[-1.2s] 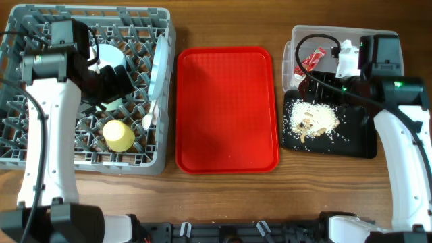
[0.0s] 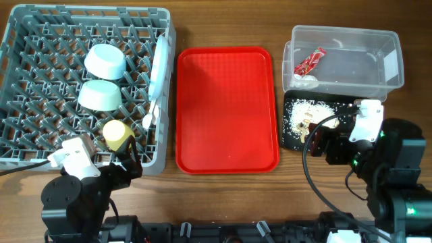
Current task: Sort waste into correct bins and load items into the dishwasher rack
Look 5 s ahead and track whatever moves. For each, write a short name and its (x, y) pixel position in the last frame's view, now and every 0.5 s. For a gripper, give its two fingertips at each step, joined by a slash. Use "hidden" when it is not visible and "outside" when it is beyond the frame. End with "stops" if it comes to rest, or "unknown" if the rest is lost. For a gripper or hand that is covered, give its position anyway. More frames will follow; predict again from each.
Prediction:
robot's left gripper: (95, 147)/(132, 137) (95, 147)/(132, 137) (95, 147)/(132, 137) (95, 147)/(132, 137) (95, 147)/(132, 137) (95, 147)/(132, 137) (95, 147)/(132, 137) (96, 166)/(133, 153) (95, 134)/(133, 129) (97, 120)/(136, 120) (112, 129)/(147, 128)
robot's right gripper: (311, 125)/(348, 125) (314, 122)/(353, 120) (313, 124)/(352, 117) (301, 126)/(338, 119) (305, 125)/(341, 121) stops

